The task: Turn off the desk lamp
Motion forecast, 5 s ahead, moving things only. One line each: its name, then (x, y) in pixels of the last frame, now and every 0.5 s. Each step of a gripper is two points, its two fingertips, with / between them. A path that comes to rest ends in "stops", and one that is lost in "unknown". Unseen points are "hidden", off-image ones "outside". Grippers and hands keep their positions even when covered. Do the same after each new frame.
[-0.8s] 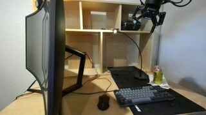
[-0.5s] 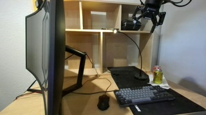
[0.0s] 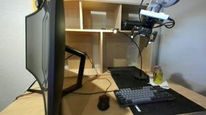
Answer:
gripper: (145, 47)/(132, 42) (142, 50)/(131, 45) (129, 62)/(121, 57) (127, 63)/(121, 58) (119, 64)/(116, 60) (118, 65)/(116, 61) (116, 68)/(116, 64) (116, 67)/(116, 64) (118, 69)/(119, 66) (118, 70)/(119, 67) (114, 76)/(115, 73)

